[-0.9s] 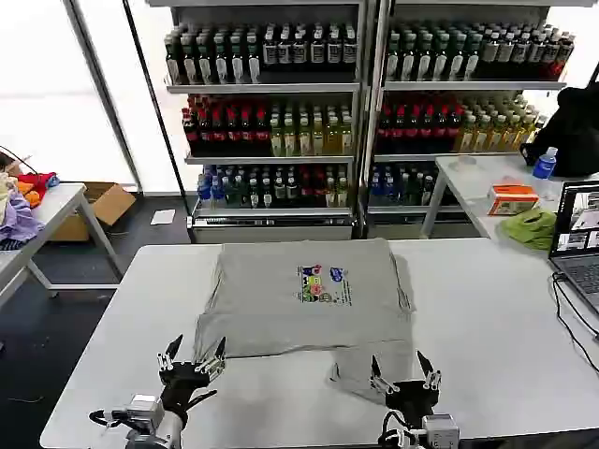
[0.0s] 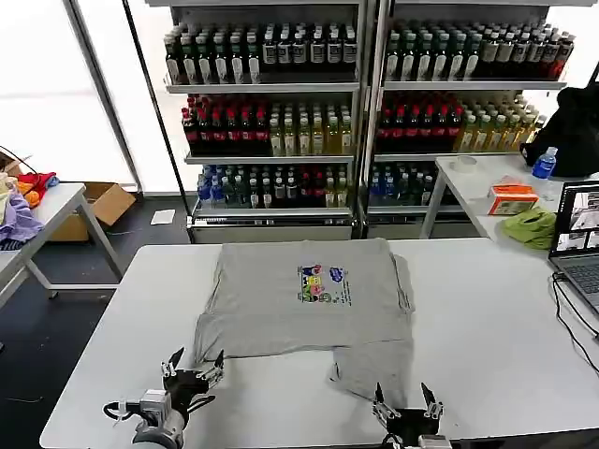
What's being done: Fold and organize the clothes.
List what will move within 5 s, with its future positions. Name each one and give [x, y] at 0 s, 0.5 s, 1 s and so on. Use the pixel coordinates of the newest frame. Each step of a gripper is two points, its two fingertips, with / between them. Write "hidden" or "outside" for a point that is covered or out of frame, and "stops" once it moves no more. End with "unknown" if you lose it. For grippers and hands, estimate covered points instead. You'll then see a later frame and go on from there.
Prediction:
grey printed T-shirt: [310, 305] [310, 305] [310, 305] [310, 304] [309, 298] [307, 286] [305, 277] stops
robot's left gripper: [191, 348]/[224, 350] [207, 354]/[211, 354] [210, 357]/[210, 357] [212, 344]/[212, 344] [207, 316]/[207, 316] [206, 293]/[206, 293] [213, 279]/[213, 279] [204, 278]/[233, 278] [196, 279]/[225, 279] [192, 287]/[222, 287] [193, 286]/[223, 286]
robot's right gripper: [379, 383]/[416, 383] [390, 385]/[397, 385] [390, 393]/[390, 393] [390, 370]/[390, 370] [393, 325]/[393, 325] [388, 280]/[388, 280] [385, 251]/[385, 251] [365, 255]/[395, 253] [362, 247]/[391, 251] [364, 244]/[393, 252] [393, 276]/[424, 280]

